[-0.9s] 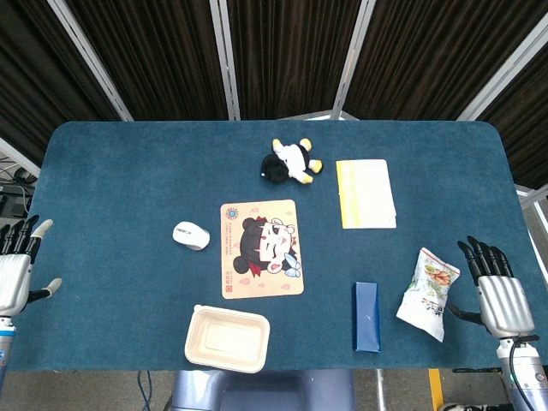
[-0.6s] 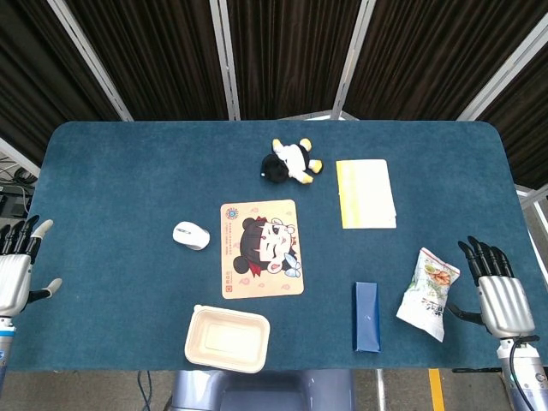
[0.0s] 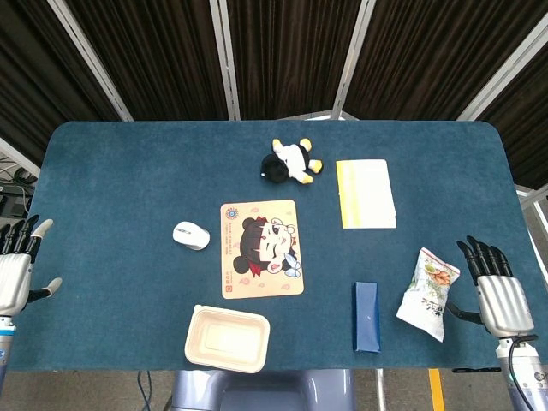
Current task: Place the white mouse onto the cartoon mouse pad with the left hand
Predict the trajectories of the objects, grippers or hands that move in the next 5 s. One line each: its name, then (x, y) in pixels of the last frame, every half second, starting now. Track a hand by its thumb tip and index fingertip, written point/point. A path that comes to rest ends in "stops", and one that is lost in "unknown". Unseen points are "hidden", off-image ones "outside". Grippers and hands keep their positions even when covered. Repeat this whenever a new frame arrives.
white computer mouse: (191, 235) (191, 235) (191, 235) (191, 235) (191, 235) (191, 235) (191, 235) (197, 234) (229, 229) (254, 241) (260, 246)
left robot hand: (60, 280)/(51, 222) (63, 279)/(57, 220) (98, 245)/(106, 201) (129, 233)/(147, 196) (160, 241)/(182, 205) (179, 246)/(203, 212) (186, 247)/(208, 218) (193, 245)/(215, 216) (229, 241)/(250, 217) (257, 253)/(278, 236) (264, 260)/(284, 245)

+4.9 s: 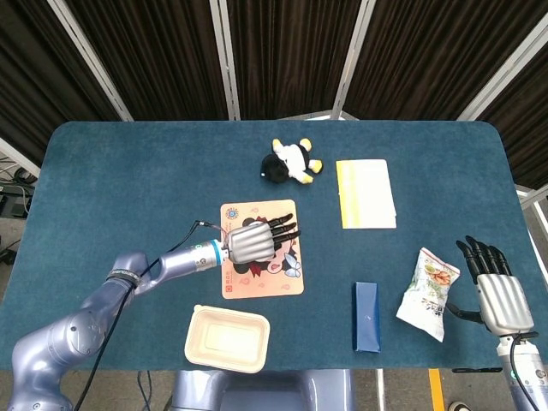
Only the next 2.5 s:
left robot hand: (263, 259)/(283, 245) (267, 262)/(291, 246) (265, 259)/(293, 242) (227, 240)/(263, 216) (155, 248)/(185, 201) (74, 265)/(77, 204)

